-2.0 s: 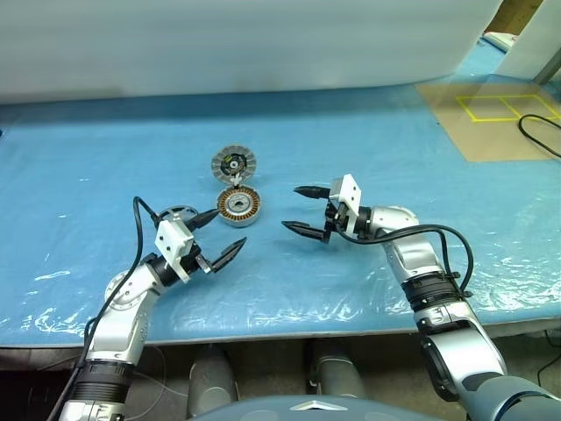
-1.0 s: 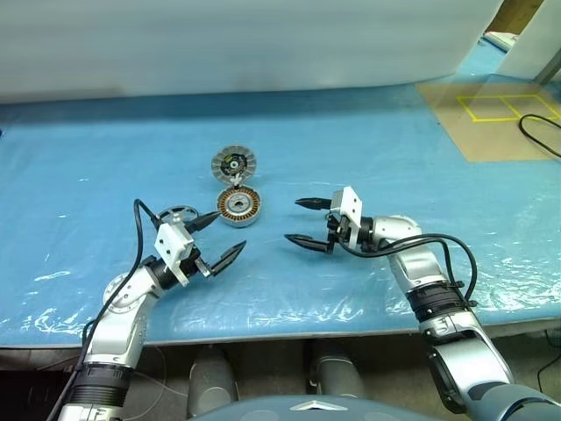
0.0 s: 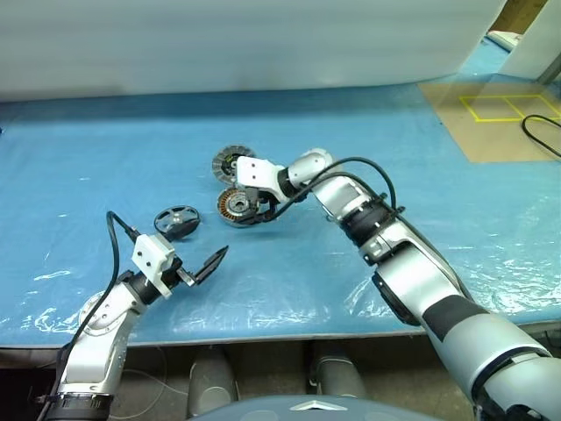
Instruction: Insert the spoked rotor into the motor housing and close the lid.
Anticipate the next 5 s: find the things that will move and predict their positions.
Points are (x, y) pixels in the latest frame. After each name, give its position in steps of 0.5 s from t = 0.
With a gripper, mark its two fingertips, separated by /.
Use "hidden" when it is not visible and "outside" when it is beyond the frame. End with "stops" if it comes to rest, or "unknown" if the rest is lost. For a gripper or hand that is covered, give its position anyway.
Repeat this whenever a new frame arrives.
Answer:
motor housing with copper coils: (238, 206) (238, 206) (236, 207) (254, 226) (266, 235) (266, 239) stops
round gray motor lid: (234, 165) (232, 165) (231, 166) (251, 183) (261, 192) (254, 197) (249, 198) stops
small dark ring: (330, 218) hidden hidden hidden hidden hidden hidden (330, 218) (330, 218) (329, 219) (315, 221)
left gripper: (200, 219)/(229, 246) (196, 217)/(226, 242) (196, 217)/(226, 242) (196, 215)/(227, 241) (197, 218)/(228, 244) (206, 221)/(234, 248) (217, 230)/(243, 258) (224, 234)/(248, 262) stops
right gripper: (237, 190)/(234, 221) (243, 210)/(240, 239) (243, 210)/(242, 225) (264, 229)/(264, 245) (276, 238)/(276, 254) (277, 239)/(276, 275) (274, 196)/(279, 236) (323, 192)/(307, 218) (335, 204)/(317, 228) (333, 211)/(320, 228) (315, 217)/(311, 225)

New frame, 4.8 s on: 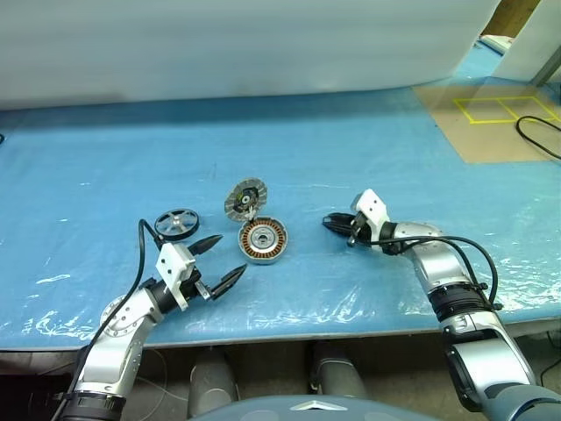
small dark ring: (327, 219) (298, 223) (270, 226) (263, 232) stops
right gripper: (327, 216)/(322, 223) (297, 218)/(295, 228) (268, 220)/(268, 232) (262, 226)/(261, 238) stops

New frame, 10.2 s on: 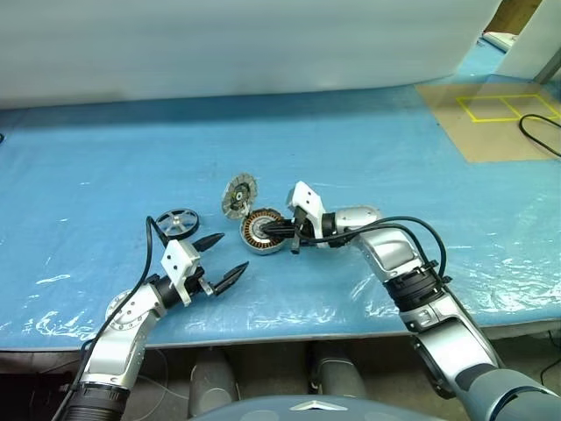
left gripper: (224, 233)/(249, 261) (224, 233)/(249, 261) (224, 234)/(249, 261) (224, 235)/(249, 263) (224, 235)/(249, 263) (224, 234)/(249, 262) (224, 234)/(249, 261) (216, 228)/(241, 256) (188, 194)/(209, 223) (168, 182)/(187, 210) (171, 187)/(179, 212)
right gripper: (259, 226)/(259, 230) (260, 225)/(260, 228) (254, 227)/(254, 231) (258, 225)/(258, 229) (259, 225)/(259, 229) (259, 225)/(259, 229) (259, 225)/(259, 228) (269, 216)/(269, 219) (276, 229)/(276, 232) (271, 235)/(271, 239) (266, 250)/(266, 253)

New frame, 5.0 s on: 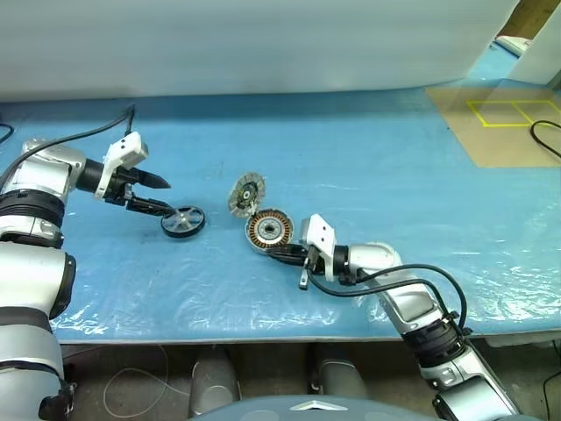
left gripper: (171, 187)/(179, 212) (182, 189)/(185, 218) (184, 195)/(183, 225) (188, 202)/(186, 232) (193, 202)/(191, 233) (194, 193)/(192, 225) (194, 200)/(190, 231) (193, 208)/(188, 238) (193, 198)/(192, 224) (191, 207)/(190, 225) (191, 207)/(189, 224)
right gripper: (266, 250)/(266, 253) (263, 254)/(262, 257) (264, 257)/(263, 260) (267, 257)/(266, 259) (269, 258)/(268, 261) stops

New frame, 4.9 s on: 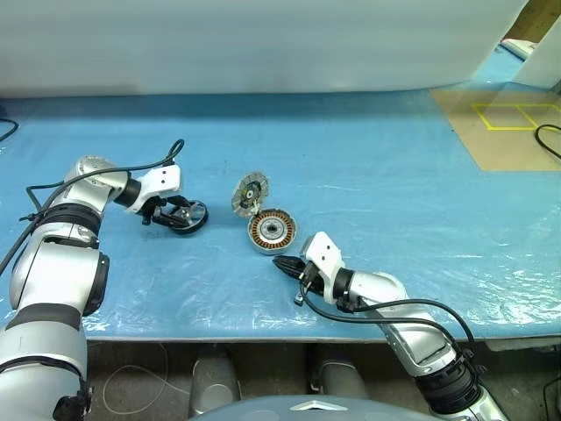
spoked rotor: (188, 218) (188, 219) (199, 213) (198, 189) (231, 187) (259, 206) (264, 219) (265, 220) (268, 219) (270, 217) (271, 216)
left gripper: (191, 206)/(189, 225) (190, 209)/(189, 223) (198, 203)/(197, 216) (196, 179)/(196, 192) (225, 179)/(228, 194) (255, 202)/(259, 213) (259, 214)/(264, 225) (259, 215)/(265, 226) (263, 213)/(267, 225) (266, 210)/(269, 223) (267, 209)/(271, 222)
right gripper: (273, 259)/(273, 261) (274, 259)/(273, 261) (289, 250)/(288, 253) (308, 236)/(307, 239) (316, 220)/(316, 223) (309, 210)/(309, 213) (304, 219)/(303, 222) (301, 223)/(301, 226) (301, 228)/(301, 230) (305, 230)/(304, 233) (309, 231)/(308, 233)

